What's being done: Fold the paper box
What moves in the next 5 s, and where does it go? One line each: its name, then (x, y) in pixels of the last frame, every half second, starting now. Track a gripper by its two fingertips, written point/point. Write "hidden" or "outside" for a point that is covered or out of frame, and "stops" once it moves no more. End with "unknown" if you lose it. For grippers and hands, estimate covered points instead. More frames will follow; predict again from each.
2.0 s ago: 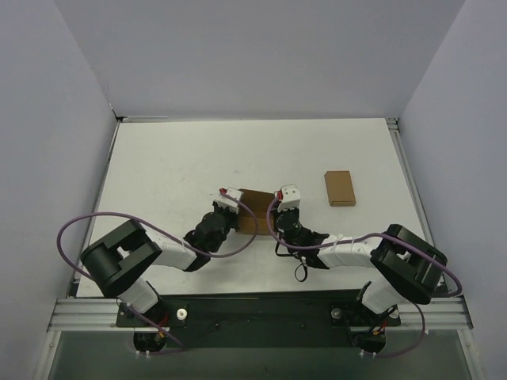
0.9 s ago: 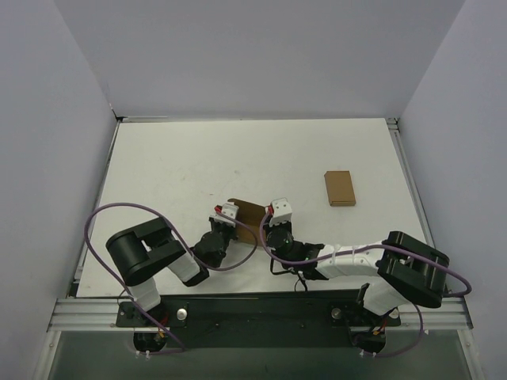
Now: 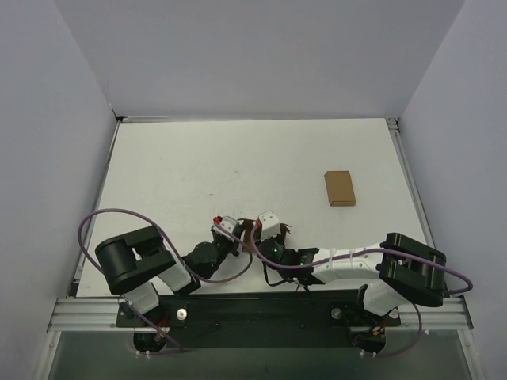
brown cardboard box with flaps: (261, 235) (268, 230) (266, 230) (265, 233) (263, 234) (262, 228) (258, 219) (256, 217) (255, 219) (254, 223) (259, 226)
robot's left gripper: (244, 225)/(244, 225) (245, 227)/(245, 227) (242, 222)/(242, 222) (240, 228)/(240, 228) (239, 229)/(239, 229) (243, 212)/(243, 212) (246, 203)/(246, 203) (244, 207)/(244, 207) (243, 208)/(243, 208) (242, 214)/(242, 214) (244, 217)/(244, 217)
robot's right gripper: (260, 244)/(263, 243) (254, 244)/(271, 235) (280, 223)/(296, 216) (280, 224)/(291, 216) (283, 220)/(286, 218) (282, 213)/(285, 212) (279, 210)/(282, 209) (277, 211)/(280, 211) (275, 215)/(278, 214) (274, 219)/(277, 218) (275, 224)/(278, 224)

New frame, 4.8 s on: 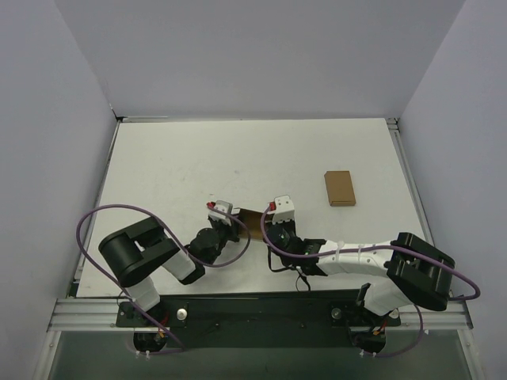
brown cardboard box with flaps: (253, 226) (270, 227) (268, 229) stops
robot's left gripper: (243, 215)/(243, 215) (256, 234)/(256, 234) (255, 235)/(255, 235) (248, 234)/(253, 237) (236, 229)/(252, 241) (222, 210)/(240, 214) (233, 224)/(249, 222) (237, 228)/(249, 227) stops
robot's right gripper: (274, 223)/(277, 223) (267, 235)/(270, 234) (266, 236)/(274, 233) (280, 212)/(300, 209) (278, 218)/(295, 219) (279, 217)/(294, 220) (278, 223)/(292, 226) (280, 227)/(291, 229) (284, 232)/(291, 233) stops

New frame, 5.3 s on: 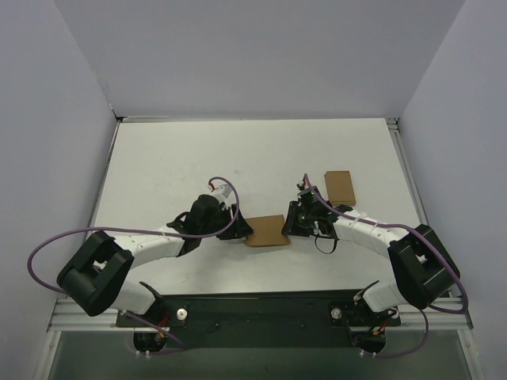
robot's left gripper: (242, 231)/(253, 230) (246, 232)/(254, 231) (245, 231)/(257, 230) (248, 231)/(257, 231) (246, 232)/(256, 232) (238, 229)/(252, 229) (246, 233)/(252, 232) (228, 216)/(244, 215) (198, 187)/(213, 184) (193, 187)/(208, 185) (193, 188)/(209, 189)
robot's right gripper: (283, 232)/(289, 233) (283, 231)/(289, 232) (283, 231)/(289, 232) (282, 231)/(288, 232) (283, 232)/(288, 232) (283, 232)/(288, 232) (281, 234)/(293, 234) (267, 243)/(285, 226) (261, 254)/(269, 234) (264, 243)/(265, 238) (262, 235)/(263, 231)

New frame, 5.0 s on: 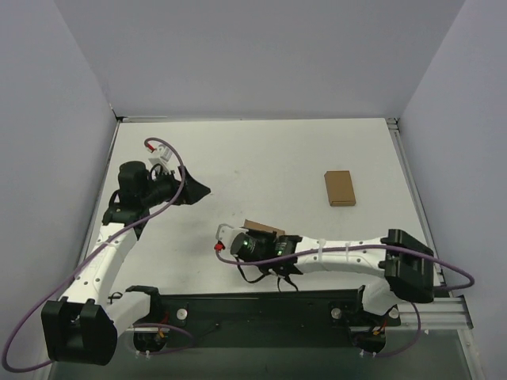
brown cardboard box with flaps: (262, 239) (266, 242) (261, 253) (260, 255) (260, 249) (261, 247) (264, 250) (265, 250) (265, 250) (266, 248) (272, 239)
robot's left gripper: (194, 188)/(209, 189) (228, 206)/(235, 222) (246, 228)/(244, 248) (251, 244)/(249, 251) (249, 237)/(248, 245) (243, 220)/(247, 240) (243, 207)/(248, 223) (245, 213)/(249, 228) (248, 216)/(251, 228) (251, 224)/(251, 226) (255, 221)/(255, 221)
robot's right gripper: (262, 234)/(263, 230) (275, 228)/(277, 225) (267, 245)/(267, 242) (266, 247)/(267, 242) (263, 254)/(267, 239) (262, 252)/(266, 244) (265, 256)/(268, 248) (266, 257)/(269, 248) (266, 257)/(269, 248) (266, 255)/(270, 247) (271, 247)/(276, 239)

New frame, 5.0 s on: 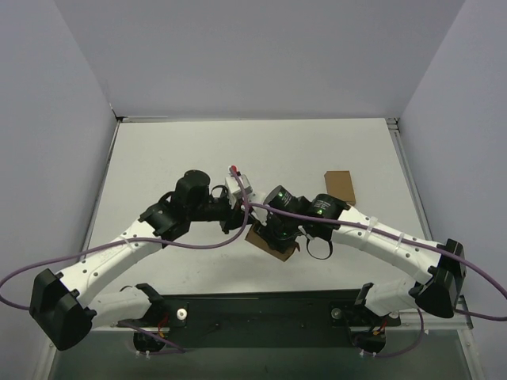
brown cardboard box with flaps: (273, 239) (275, 230) (274, 235) (267, 246) (267, 258) (263, 256) (260, 256) (259, 256) (259, 256) (262, 249) (269, 237)
robot's left gripper: (255, 220)/(255, 220) (258, 211)/(258, 211) (254, 220)/(254, 220) (251, 233)/(251, 233) (249, 237)/(249, 237) (245, 235)/(245, 235) (244, 235)/(244, 235) (244, 235)/(244, 235) (243, 234)/(243, 234) (246, 232)/(246, 232) (250, 223)/(250, 223)
robot's right gripper: (272, 246)/(276, 238) (274, 235)/(280, 227) (273, 241)/(281, 231) (282, 231)/(300, 219) (285, 233)/(296, 227) (287, 252)/(296, 247) (283, 256)/(290, 252) (279, 257)/(284, 254) (280, 257)/(285, 255) (284, 253)/(287, 252) (290, 228)/(294, 228)

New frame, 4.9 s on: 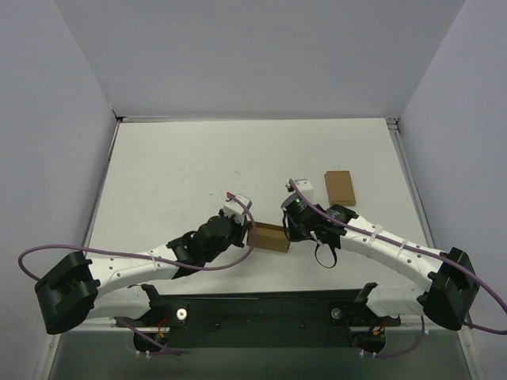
robot's left gripper: (250, 223)/(250, 223) (251, 226)/(251, 226) (251, 225)/(251, 225) (253, 227)/(253, 227) (255, 225)/(255, 225) (255, 227)/(255, 227) (255, 229)/(255, 229) (255, 230)/(255, 230) (256, 230)/(256, 230) (256, 230)/(256, 230) (245, 227)/(262, 235)
robot's right gripper: (290, 232)/(294, 232) (290, 228)/(294, 228) (291, 229)/(294, 229) (293, 235)/(296, 234) (295, 235)/(298, 235) stops

